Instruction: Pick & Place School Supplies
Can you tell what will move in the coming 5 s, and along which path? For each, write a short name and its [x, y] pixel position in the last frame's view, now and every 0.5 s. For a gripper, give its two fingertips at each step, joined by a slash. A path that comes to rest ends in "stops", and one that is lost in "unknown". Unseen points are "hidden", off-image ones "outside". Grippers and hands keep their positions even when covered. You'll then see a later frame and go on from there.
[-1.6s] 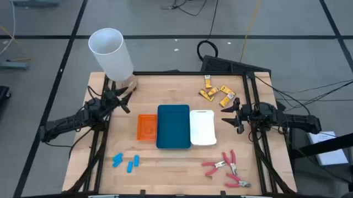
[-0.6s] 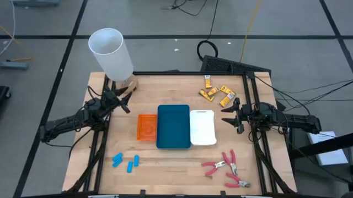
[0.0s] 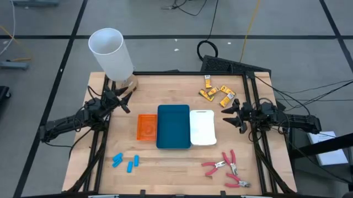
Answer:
small yellow box: [227, 100] [227, 100] [227, 100] [227, 100] [227, 100] [227, 100] [226, 100] [226, 101] [226, 102] [223, 99] [217, 93]
robot's right gripper: [221, 120]/[220, 114] [222, 115]/[221, 109] [221, 112]/[221, 106] [220, 95]/[227, 91] [224, 98]/[234, 98] [223, 100]/[232, 100] [221, 101]/[230, 101] [222, 100]/[228, 100] [223, 100]/[228, 100] [221, 97]/[227, 96] [211, 93]/[215, 92]

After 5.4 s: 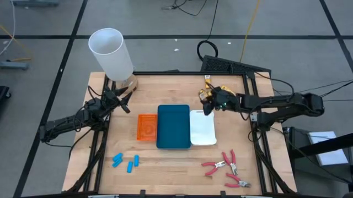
small yellow box: [206, 99] [201, 117] [200, 125] [200, 127] stops
robot's right gripper: [201, 101]/[204, 98] [197, 120]/[200, 116] [196, 127]/[199, 123] [197, 127]/[199, 123] [196, 128]/[200, 122] [195, 125]/[199, 118] [200, 105]/[205, 97] [222, 91]/[229, 86] [227, 93]/[233, 88] [225, 94]/[231, 90] [227, 99]/[233, 95]

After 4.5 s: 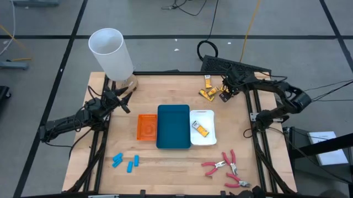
small yellow box: [228, 91] [228, 91] [228, 91] [228, 91] [227, 91] [226, 92] [226, 92] [225, 92] [225, 91] [223, 90] [210, 95]
robot's right gripper: [225, 94]/[231, 90] [227, 99]/[233, 95] [225, 99]/[231, 97] [226, 99]/[231, 97] [226, 99]/[231, 96] [220, 92]/[228, 89] [222, 95]/[229, 93] [223, 96]/[228, 94] [224, 93]/[228, 91] [217, 88]/[221, 86] [206, 95]/[209, 92]

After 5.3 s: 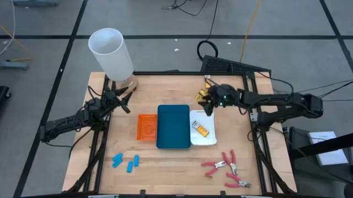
small yellow box: [202, 101] [197, 120] [198, 123] [199, 126] [200, 132] stops
small yellow box: hidden [213, 91] [213, 91] [213, 91] [213, 91] [213, 91] [213, 91] hidden hidden hidden [224, 102]
robot's right gripper: [198, 103]/[201, 99] [195, 122]/[197, 118] [197, 130]/[199, 125] [198, 129]/[200, 124] [198, 128]/[201, 122] [193, 125]/[195, 118] [205, 95]/[211, 91] [209, 91]/[216, 89] [212, 97]/[219, 94] [225, 102]/[232, 100] [225, 99]/[230, 93]

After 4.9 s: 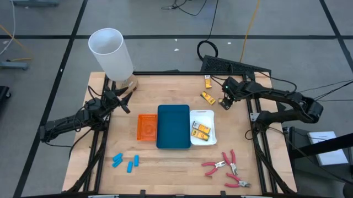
small yellow box: [224, 102] [224, 103] [224, 103] [224, 103] [224, 103] [223, 100] [219, 95] [213, 93] [209, 94] [206, 100] [205, 106]
robot's right gripper: [226, 100]/[231, 95] [226, 106]/[230, 99] [226, 109]/[231, 103] [224, 108]/[229, 103] [224, 107]/[227, 103] [223, 105]/[227, 103] [216, 98]/[220, 96] [210, 93]/[212, 91] [206, 98]/[208, 96] [204, 104]/[205, 102] [203, 110]/[204, 107]

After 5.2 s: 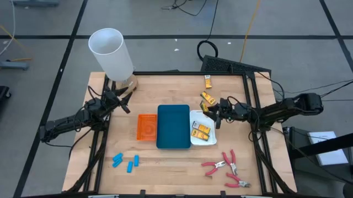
small yellow box: [205, 108] [204, 115] [204, 124] [202, 126] [202, 124] [202, 123] [201, 128] [200, 131] stops
robot's right gripper: [203, 112]/[204, 109] [203, 120]/[203, 117] [204, 129]/[204, 125] [201, 131]/[201, 127] [201, 127]/[203, 123] [202, 127]/[203, 124] [201, 129]/[204, 122] [195, 126]/[197, 118] [200, 97]/[205, 92] [204, 84]/[210, 80] [205, 86]/[212, 84]

